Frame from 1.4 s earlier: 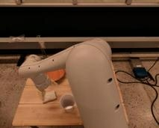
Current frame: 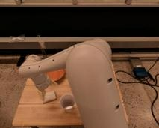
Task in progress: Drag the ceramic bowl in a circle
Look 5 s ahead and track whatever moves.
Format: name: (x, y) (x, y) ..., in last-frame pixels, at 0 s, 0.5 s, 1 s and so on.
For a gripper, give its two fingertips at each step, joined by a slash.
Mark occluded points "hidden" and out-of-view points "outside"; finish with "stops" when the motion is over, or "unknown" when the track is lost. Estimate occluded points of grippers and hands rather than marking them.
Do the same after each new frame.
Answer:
orange ceramic bowl: (55, 73) (55, 73) (55, 73) (55, 73) (55, 73) hidden (59, 71) (62, 71) (60, 77) hidden hidden
robot's right gripper: (44, 100)/(56, 85) (44, 100)/(56, 85) (42, 95)/(52, 80) (43, 85)/(51, 72) (43, 86)/(51, 74) (44, 86)/(50, 78) (47, 80)/(48, 79) (53, 79)/(54, 78) (51, 86)/(52, 85) (38, 92)/(38, 91) (34, 85)/(34, 84)

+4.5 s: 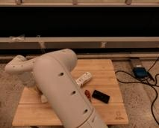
orange ceramic bowl: hidden hidden hidden hidden hidden (64, 83) (58, 84) hidden hidden hidden (54, 76)
beige rectangular sponge: (49, 97) hidden hidden (49, 97) (49, 97) (49, 97) (46, 99) (45, 100) hidden hidden (45, 100)
robot's right gripper: (38, 92)/(38, 91) (34, 85)/(34, 84) (43, 75)/(44, 74) (51, 74)/(51, 73) (58, 82)/(59, 81) (60, 91)/(60, 90) (47, 94)/(47, 93) (33, 91)/(34, 90) (35, 87)/(37, 83) (41, 88)/(46, 77) (46, 90)/(52, 77)

